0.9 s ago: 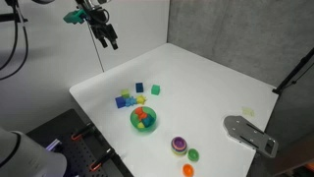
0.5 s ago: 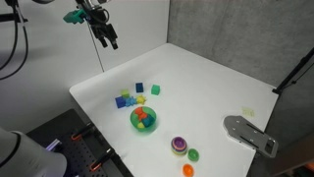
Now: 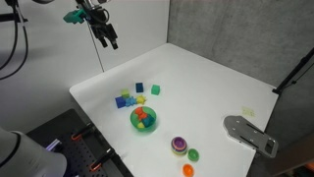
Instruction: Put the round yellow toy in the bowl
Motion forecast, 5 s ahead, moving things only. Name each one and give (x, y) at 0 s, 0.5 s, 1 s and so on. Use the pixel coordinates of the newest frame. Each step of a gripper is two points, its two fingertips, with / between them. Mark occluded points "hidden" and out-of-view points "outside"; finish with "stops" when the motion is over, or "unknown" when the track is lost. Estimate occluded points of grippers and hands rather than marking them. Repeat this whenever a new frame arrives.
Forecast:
gripper: (116, 49)/(107, 47) (120, 54)/(110, 51) (129, 64)/(119, 59) (133, 78)/(124, 73) (134, 91)/(125, 86) (140, 96)/(131, 91) (143, 99)/(136, 94) (141, 99)/(139, 98) (142, 98)/(141, 97) stops

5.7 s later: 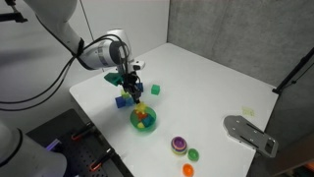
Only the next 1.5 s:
yellow spiky toy: (141, 107) (137, 118) stops
gripper: (138, 104)/(137, 102) (136, 109)/(130, 104) (132, 101)/(124, 94) (132, 97)/(123, 88)

